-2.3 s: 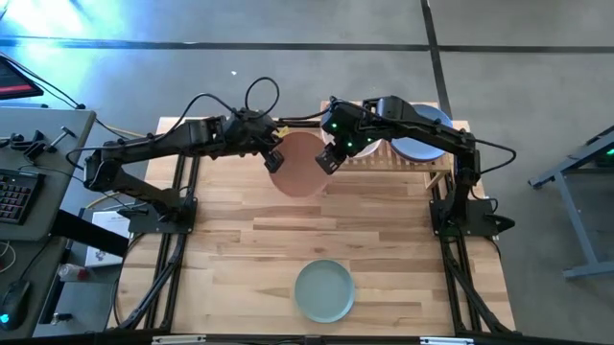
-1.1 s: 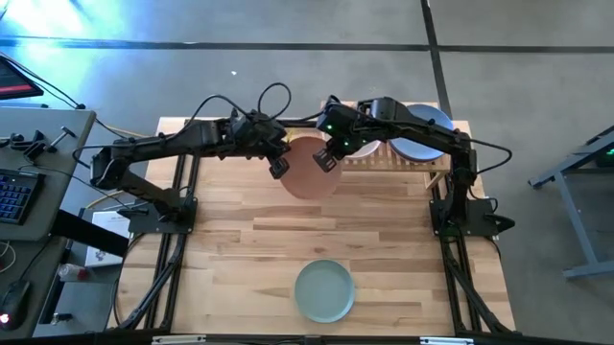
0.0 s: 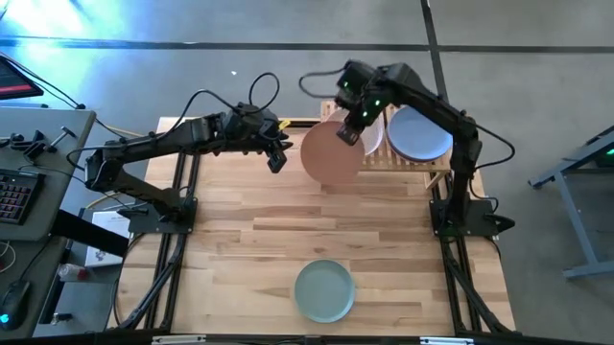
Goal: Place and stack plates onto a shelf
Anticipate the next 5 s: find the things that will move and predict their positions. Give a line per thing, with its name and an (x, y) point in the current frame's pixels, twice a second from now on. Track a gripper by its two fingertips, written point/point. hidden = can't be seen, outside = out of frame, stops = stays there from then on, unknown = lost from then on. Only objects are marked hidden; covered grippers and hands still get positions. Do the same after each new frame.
pink plate: (332, 153) (339, 142) (346, 131) (352, 123) (351, 125) stops
robot's left gripper: (288, 137)/(292, 143) (286, 132)/(290, 137) (283, 126)/(287, 131) (282, 125)/(286, 130) (281, 123)/(285, 128) (279, 125)/(284, 130) (279, 125)/(284, 130) (279, 125)/(283, 130) (279, 153)/(283, 158) (282, 191)/(285, 196) (283, 211)/(285, 217)
robot's right gripper: (347, 131)/(347, 131) (362, 98)/(362, 98) (367, 102)/(367, 102) (367, 105)/(367, 105) (367, 106)/(367, 106) (367, 107)/(367, 107) (364, 109)/(368, 106) (366, 98)/(369, 95) (348, 116)/(351, 113) (340, 140)/(344, 137) (335, 185)/(338, 180)

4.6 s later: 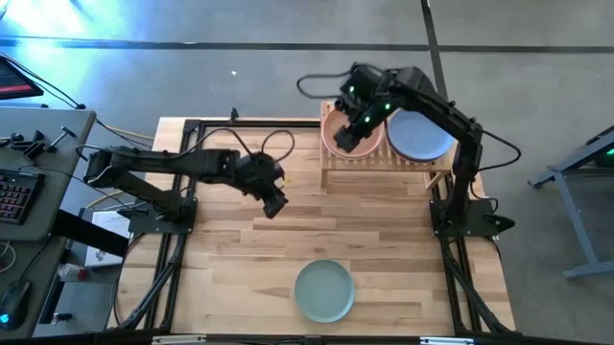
green plate: (324, 290) (324, 290) (324, 290) (324, 290) (324, 290) (325, 290) (326, 290) (329, 277) (338, 229) (345, 173) (352, 115)
robot's left gripper: (284, 195)/(287, 201) (283, 212)/(285, 218) (283, 211)/(285, 217) (283, 211)/(285, 217) (283, 211)/(286, 217) (283, 211)/(286, 217) (283, 211)/(286, 217) (284, 211)/(286, 217) (286, 203)/(288, 209) (291, 180)/(294, 185) (289, 162)/(292, 166)
robot's right gripper: (338, 147)/(342, 143) (336, 197)/(340, 192) (347, 251)/(351, 245) (346, 267)/(350, 261) (340, 271)/(343, 266) (341, 271)/(344, 266) (343, 270)/(344, 270) (346, 255)/(346, 255) (360, 212)/(360, 212) (364, 148)/(364, 148) (375, 101)/(375, 101)

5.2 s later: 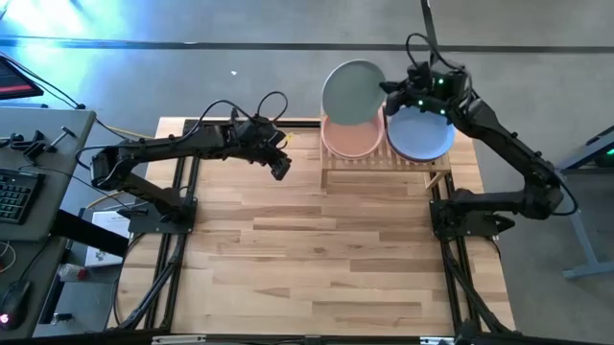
green plate: (354, 92) (363, 81) (360, 95) (355, 119) (352, 128) stops
robot's right gripper: (380, 85)/(380, 85) (387, 65)/(387, 65) (381, 77)/(381, 77) (373, 100)/(373, 100) (369, 109)/(369, 109) (367, 110)/(367, 110) (367, 107)/(367, 107) (367, 106)/(367, 106) (369, 109)/(369, 109) (368, 110)/(371, 107) (374, 105)/(377, 103)

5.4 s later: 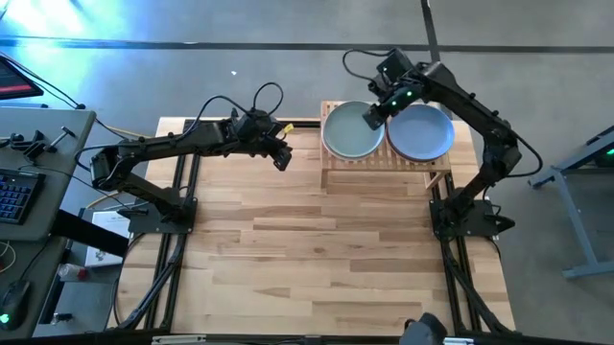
robot's left gripper: (287, 145)/(291, 149) (287, 144)/(291, 149) (287, 144)/(291, 149) (287, 145)/(291, 149) (284, 137)/(288, 143) (258, 157)/(260, 163) (242, 175)/(243, 182) (243, 186)/(243, 192) (247, 192)/(247, 198) stops
robot's right gripper: (369, 118)/(372, 116) (369, 121)/(373, 118) (367, 126)/(371, 123) (364, 123)/(367, 120) (352, 106)/(354, 102) (335, 117)/(336, 112) (336, 111)/(336, 107) (355, 89)/(354, 85) (358, 93)/(356, 90) (404, 114)/(402, 108) (421, 152)/(419, 145)

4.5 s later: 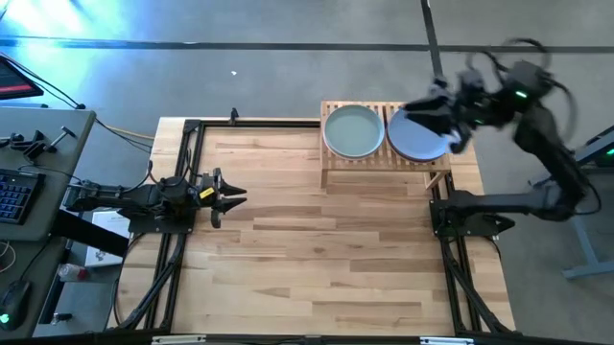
robot's right gripper: (404, 114)/(402, 108) (421, 152)/(419, 145) (400, 170)/(399, 167) (400, 185)/(397, 181) (390, 195)/(388, 191) (380, 193)/(381, 188) (386, 193)/(386, 188) stops

